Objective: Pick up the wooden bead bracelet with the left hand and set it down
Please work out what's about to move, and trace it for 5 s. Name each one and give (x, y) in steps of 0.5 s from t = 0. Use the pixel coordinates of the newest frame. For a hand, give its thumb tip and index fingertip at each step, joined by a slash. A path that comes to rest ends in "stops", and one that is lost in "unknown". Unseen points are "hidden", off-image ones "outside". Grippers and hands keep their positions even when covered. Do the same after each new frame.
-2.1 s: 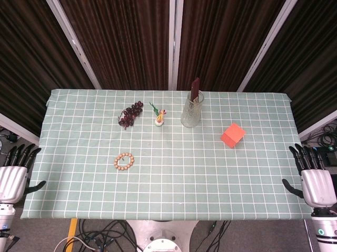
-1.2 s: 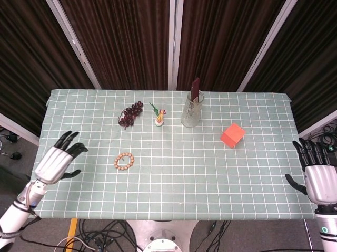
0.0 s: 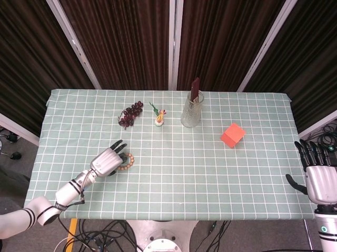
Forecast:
wooden bead bracelet: (124, 161) (124, 161) (125, 160) (125, 160) (127, 160) (130, 158) (130, 154) (125, 148) (122, 145) stops
left robot hand: (117, 171)/(126, 159) (120, 168)/(127, 160) (121, 167)/(126, 160) (123, 167)/(125, 161) (126, 163)/(125, 159) (130, 159)/(128, 158) (136, 155)/(129, 161) (131, 147)/(125, 152) (128, 144)/(122, 150) (127, 144)/(120, 152) (126, 145)/(119, 153)
right robot hand: (286, 175)/(295, 142) (289, 175)/(298, 142) (289, 175)/(298, 142) (289, 175)/(299, 142) (290, 175)/(300, 142) (292, 175)/(303, 142) stops

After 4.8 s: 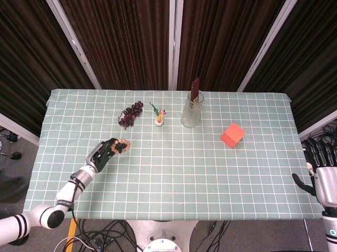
wooden bead bracelet: (121, 146) (121, 146) (123, 146) (120, 145) (125, 149) (124, 149) (126, 148) (128, 148) (130, 148) (130, 148) (130, 153)
left robot hand: (126, 145)/(120, 153) (126, 146)/(118, 154) (129, 146)/(122, 154) (129, 146)/(123, 155) (131, 150)/(122, 161) (131, 151)/(121, 161) (131, 152)/(124, 160) (133, 153)/(128, 159) (133, 152)/(130, 158) (132, 152)/(130, 159) (121, 150)/(128, 146)

